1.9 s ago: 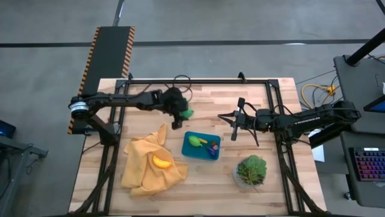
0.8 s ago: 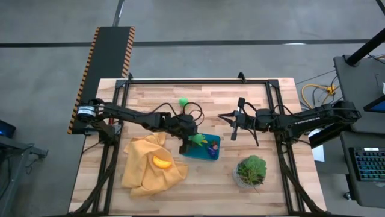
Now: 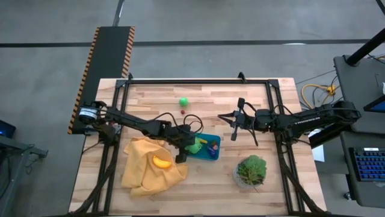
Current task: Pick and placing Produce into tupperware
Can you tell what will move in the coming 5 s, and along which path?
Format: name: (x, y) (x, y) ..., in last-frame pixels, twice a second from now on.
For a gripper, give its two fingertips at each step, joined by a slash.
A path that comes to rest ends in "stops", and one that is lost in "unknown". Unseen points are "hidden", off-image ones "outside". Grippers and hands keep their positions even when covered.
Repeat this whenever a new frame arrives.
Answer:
robot's left gripper: (196, 146)/(195, 153) (194, 146)/(193, 153) (195, 145)/(194, 155) (198, 138)/(197, 148) (193, 111)/(195, 122) (190, 107)/(190, 117) (189, 109)/(189, 119) (189, 110)/(189, 119) (189, 110)/(189, 118) (190, 111)/(189, 116) (189, 110)/(189, 114)

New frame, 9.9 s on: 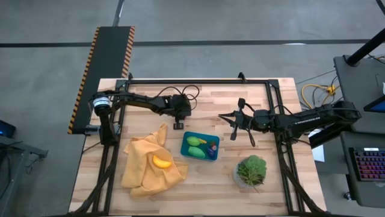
small red berry: hidden hidden (195, 113) (199, 126) (200, 134) (200, 137) (200, 138) (204, 142) stops
robot's left gripper: (187, 114)/(187, 114) (188, 110)/(188, 110) (196, 112)/(196, 112) (201, 124)/(201, 125) (203, 132)/(203, 133) (203, 136)/(203, 137) (204, 137)/(204, 137) (205, 135)/(204, 139) (204, 121)/(203, 126) (182, 89)/(190, 100) (175, 83)/(187, 88)

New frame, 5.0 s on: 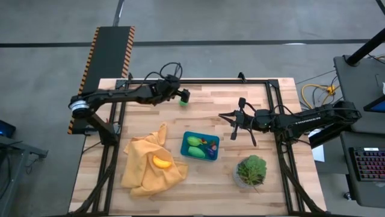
robot's left gripper: (175, 83)/(187, 88) (179, 90)/(190, 95) (180, 96)/(191, 101) (180, 96)/(190, 102) (182, 96)/(190, 106) (183, 97)/(189, 107) (183, 97)/(189, 107) (184, 99)/(188, 106) (184, 98)/(187, 104) (184, 98)/(187, 104) (187, 98)/(190, 104)

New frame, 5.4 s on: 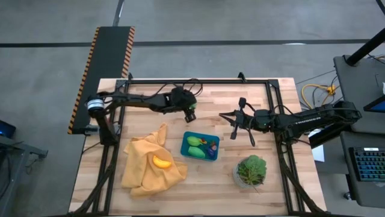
round green fruit: (192, 105) (197, 118) (202, 131) (206, 140) (206, 143) (206, 145) stops
robot's left gripper: (192, 99)/(195, 106) (199, 111)/(201, 119) (202, 126)/(203, 135) (206, 135)/(206, 143) (208, 140)/(208, 148) (208, 140)/(208, 149) (209, 138)/(208, 150) (197, 134)/(195, 147) (179, 140)/(177, 153) (169, 156)/(168, 168) (164, 156)/(162, 168)

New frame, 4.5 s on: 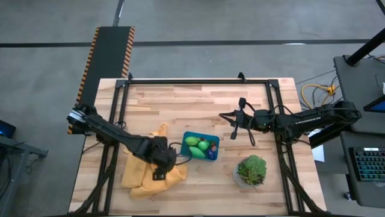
yellow banana: hidden hidden hidden hidden hidden hidden hidden hidden (193, 142) (201, 143) (206, 145)
robot's left gripper: (169, 156)/(168, 168) (164, 156)/(162, 168) (164, 157)/(162, 168) (164, 159)/(163, 168) (166, 162)/(165, 169) (165, 163)/(164, 168) (166, 163)/(165, 168) (170, 152)/(170, 158) (190, 140)/(189, 145) (201, 140)/(200, 145) (208, 142)/(207, 147)

